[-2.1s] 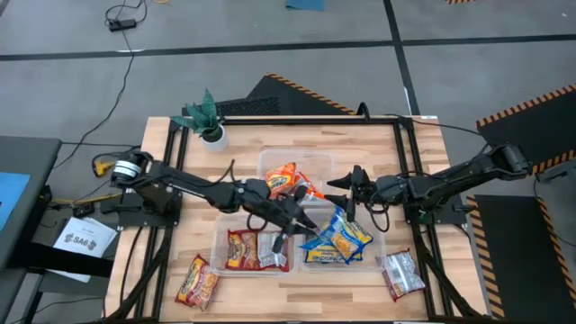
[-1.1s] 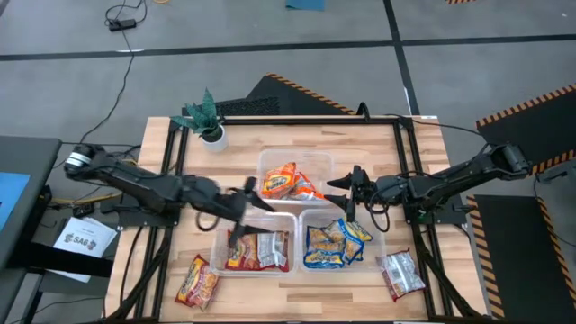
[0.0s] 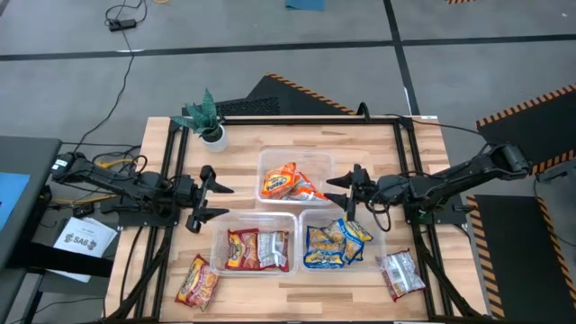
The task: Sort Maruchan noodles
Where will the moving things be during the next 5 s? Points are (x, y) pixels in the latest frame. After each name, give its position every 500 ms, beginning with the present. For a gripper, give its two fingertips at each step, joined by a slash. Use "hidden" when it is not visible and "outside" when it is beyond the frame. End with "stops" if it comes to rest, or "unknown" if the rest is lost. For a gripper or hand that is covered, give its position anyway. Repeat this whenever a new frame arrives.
red and white noodle packet: (401, 274) (401, 274) (401, 274) (401, 274) (401, 274) (401, 276) (373, 302) (303, 298) (256, 248) (269, 244) (271, 245)
robot's right gripper: (324, 194)/(327, 182) (350, 257)/(342, 239) (394, 291)/(404, 276) (397, 286)/(408, 272) (401, 278)/(411, 267) (403, 280)/(406, 276) (388, 314)/(388, 314) (311, 299)/(311, 298) (264, 250)/(264, 249) (268, 252)/(267, 238) (305, 235)/(304, 217)

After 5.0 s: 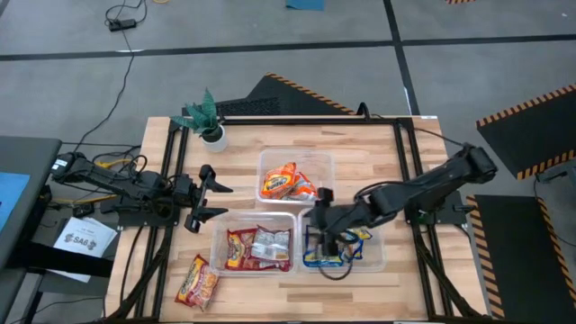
red and yellow noodle packet: (198, 283) (198, 283) (198, 283) (198, 283) (198, 283) (198, 283) (198, 283) (198, 283) (198, 284) (202, 291) (208, 298)
robot's left gripper: (232, 191)/(227, 209) (232, 191)/(227, 208) (232, 191)/(228, 209) (232, 192)/(228, 210) (226, 227)/(214, 243) (197, 280)/(191, 298) (195, 281)/(193, 299) (199, 275)/(199, 293) (199, 276)/(199, 293) (197, 291)/(197, 292) (191, 311)/(191, 311)
robot's right gripper: (305, 235)/(304, 217) (311, 208)/(312, 191) (308, 199)/(309, 183) stops

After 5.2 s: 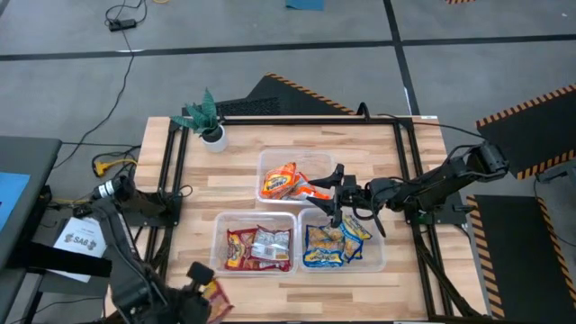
red and yellow noodle packet: (210, 302) (229, 272) (243, 242) stops
robot's left gripper: (203, 309)/(203, 309) (238, 254)/(238, 254) (242, 235)/(242, 236) (248, 223)/(246, 233) (251, 212)/(249, 227) (250, 205)/(249, 221) (250, 206)/(249, 222) (249, 204)/(248, 219) (225, 189)/(224, 205) (216, 185)/(215, 201) (214, 181)/(214, 197)
robot's right gripper: (307, 198)/(308, 182) (306, 199)/(308, 184) (306, 199)/(308, 184) (306, 198)/(308, 183) (306, 196)/(308, 181) (306, 200)/(308, 185) (310, 210)/(313, 195) stops

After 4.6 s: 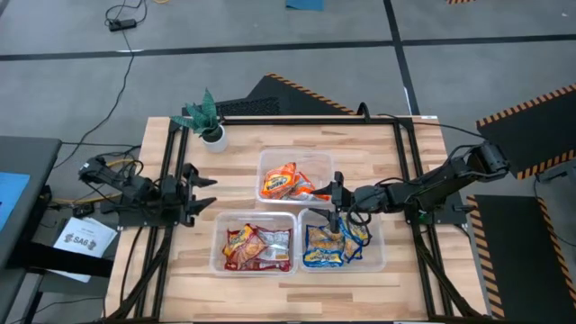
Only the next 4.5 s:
robot's left gripper: (217, 183)/(216, 199) (216, 185)/(216, 201) (222, 193)/(220, 209) (220, 222)/(212, 237) (224, 212)/(219, 227) stops

